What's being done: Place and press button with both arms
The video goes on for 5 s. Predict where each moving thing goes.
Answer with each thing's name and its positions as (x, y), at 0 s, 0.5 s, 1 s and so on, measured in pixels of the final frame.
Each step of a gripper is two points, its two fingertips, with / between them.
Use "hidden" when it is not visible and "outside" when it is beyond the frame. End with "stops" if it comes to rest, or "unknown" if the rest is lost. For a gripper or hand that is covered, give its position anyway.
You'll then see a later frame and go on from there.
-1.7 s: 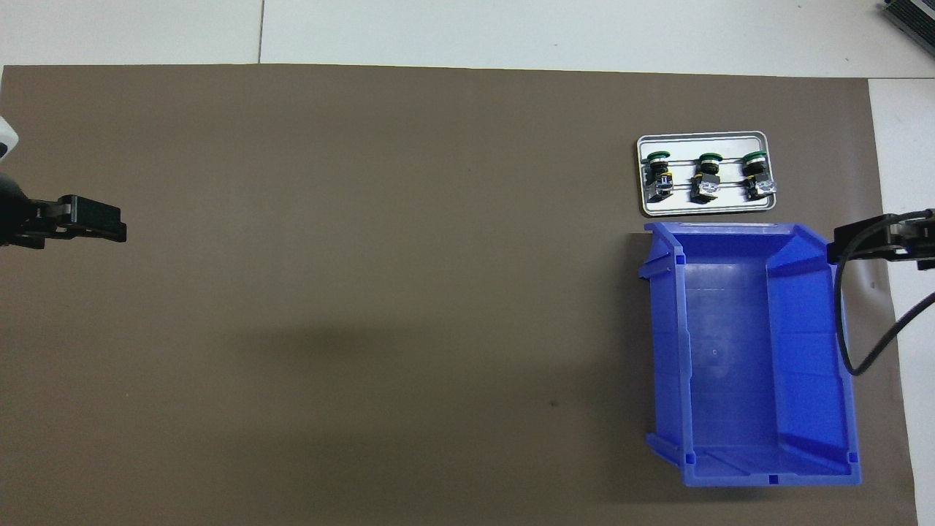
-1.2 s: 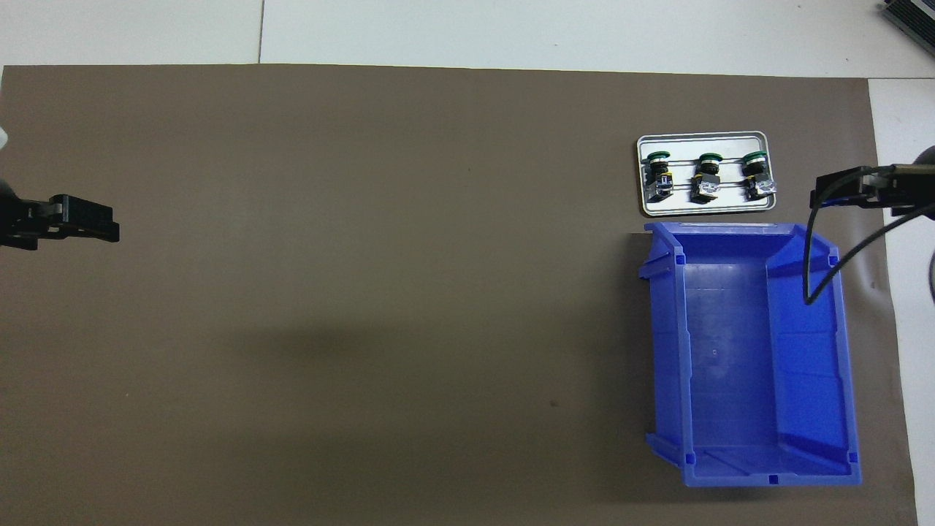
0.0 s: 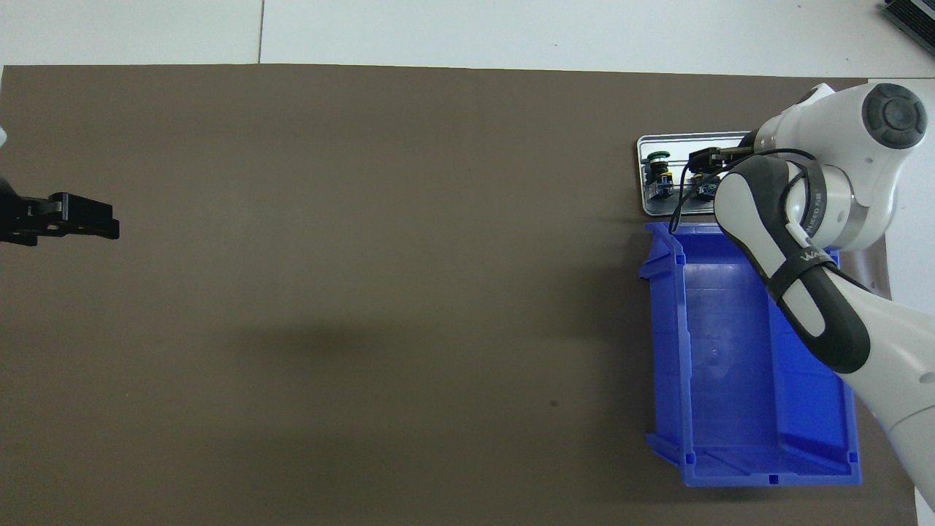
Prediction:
green push button: (707, 178) (707, 178) (707, 178) (733, 134) (668, 113) hidden hidden (392, 255) (400, 266) stops
robot's right gripper: (744, 168)/(694, 168) (730, 183)/(686, 183) (716, 185)/(695, 186) (742, 144)/(719, 142) (680, 142)/(658, 127) (514, 193)/(502, 169) (408, 250)/(401, 227) (387, 269)/(382, 247) (394, 280)/(389, 258) (398, 291)/(385, 247) (473, 236)/(441, 183)

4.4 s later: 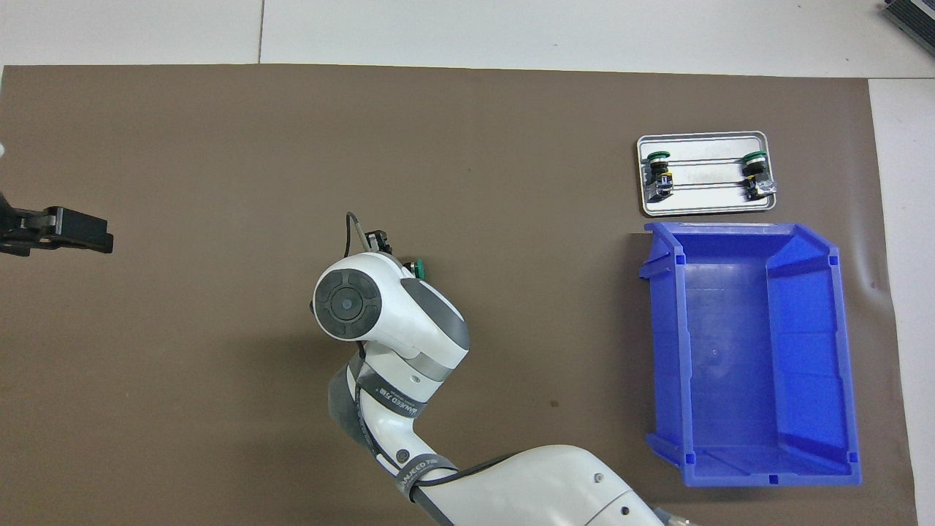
robot's left gripper: (102, 242)/(23, 246) (106, 243)/(30, 234) (189, 246)/(132, 207) (265, 276)/(227, 220) (334, 297)/(309, 241) (376, 288)/(356, 238) (402, 279)/(387, 233) (411, 273)/(403, 228) (409, 279)/(404, 234) (405, 293)/(401, 245) (408, 291)/(401, 244)
robot's right gripper: (397, 290)/(387, 253) (444, 248)/(417, 195) (622, 188)/(569, 145) (815, 183)/(745, 156) (920, 244)/(836, 225) (924, 256)/(842, 243) stops

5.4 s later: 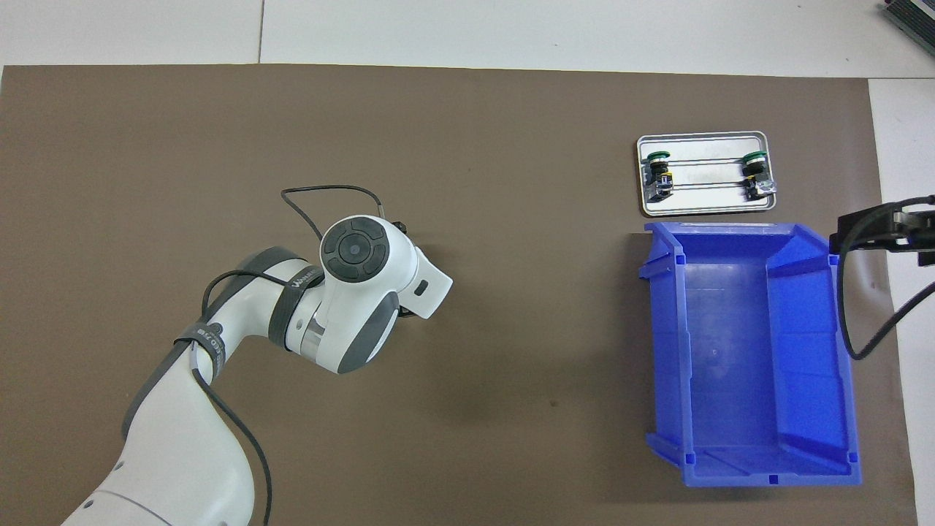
green push button: hidden hidden hidden hidden hidden (378, 247) (364, 240) (346, 231) (319, 222) (321, 207) (330, 188)
robot's left gripper: (414, 294)/(406, 248) (414, 296)/(406, 251) (414, 295)/(407, 254) (413, 280)/(410, 260) (410, 276)/(406, 258) (390, 260)/(386, 242) (376, 248)/(373, 230) (368, 241)/(365, 222) (321, 231)/(318, 212) (332, 208)/(328, 189) (345, 187)/(340, 171)

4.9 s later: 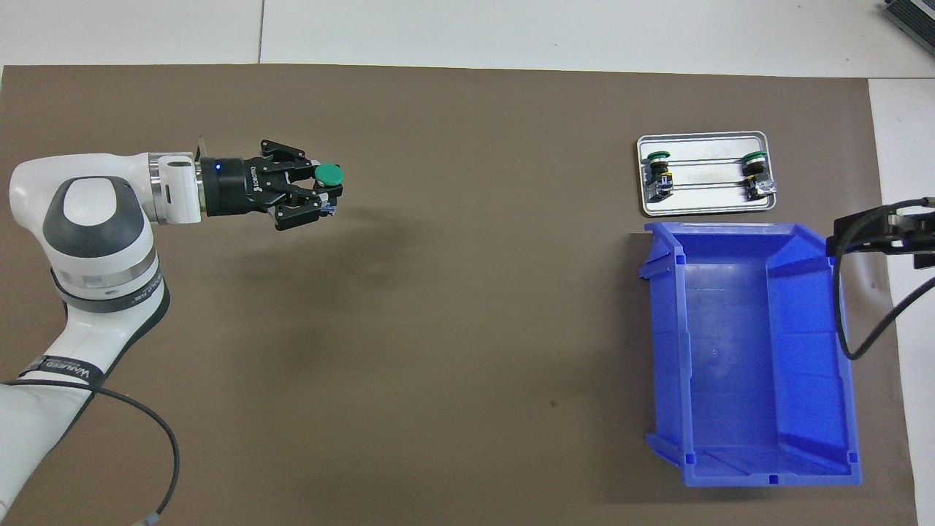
green push button: (329, 187) (336, 191) (348, 200) (333, 220) (325, 223) (329, 238) (330, 250) (329, 254) stops
robot's left gripper: (342, 186)/(337, 170) (348, 189)/(343, 174) (361, 195)/(356, 181) (351, 222)/(347, 206) (336, 222)/(331, 204) (339, 239)/(334, 222) (340, 249)/(334, 232) (340, 255)/(334, 238) (339, 257)/(333, 239) (336, 266)/(326, 239) (333, 276)/(320, 236)

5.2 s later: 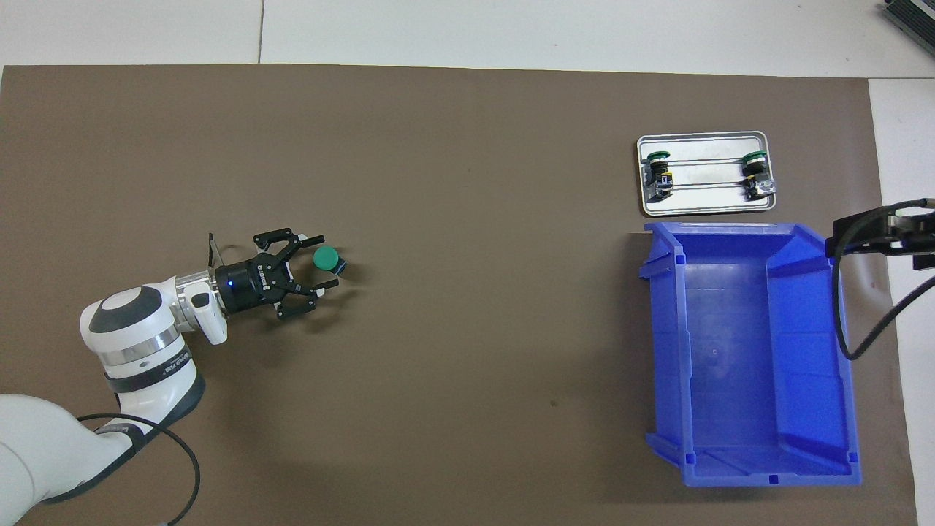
robot's left gripper: (335, 277)/(321, 237) (322, 289)/(309, 242) (253, 294)/(247, 243) (150, 252)/(148, 197) (204, 258)/(180, 218) (291, 257)/(231, 249) (324, 236)/(285, 241) (306, 239)/(306, 239) (308, 245)/(308, 245) (320, 254)/(319, 254) (323, 254)/(322, 254)

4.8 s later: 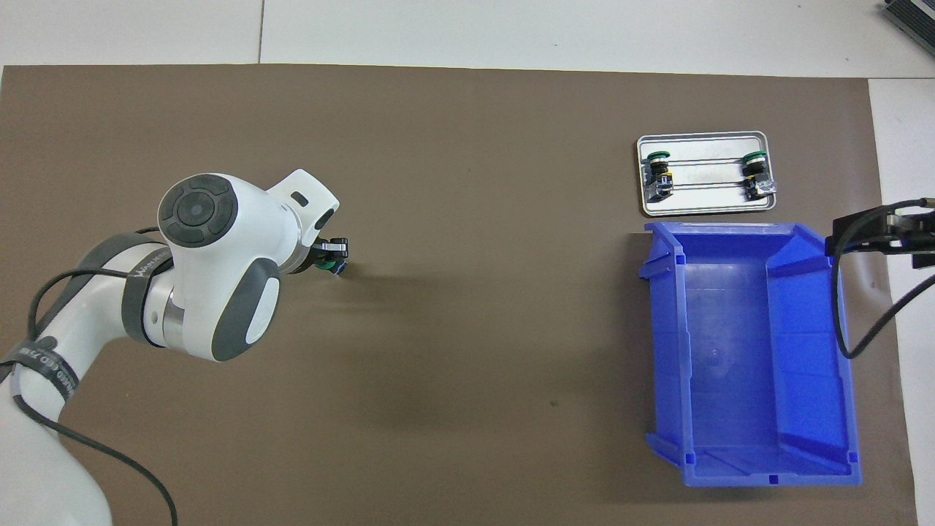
robot's left gripper: (322, 255)/(321, 255) (323, 254)/(323, 254) (323, 254)/(322, 254) (301, 246)/(300, 246) (202, 224)/(169, 225) (155, 219)/(81, 221) (154, 234)/(78, 235) (165, 253)/(90, 254) (162, 255)/(87, 256) (157, 247)/(82, 248) (157, 239)/(81, 241)
robot's right gripper: (914, 259)/(832, 248) (914, 259)/(832, 248) (913, 259)/(832, 248) (914, 259)/(832, 248) (848, 236)/(769, 224) (628, 226)/(560, 207) (441, 244)/(385, 220) (373, 262)/(318, 242) (360, 254)/(305, 234) (359, 257)/(306, 241) (351, 263)/(310, 252)

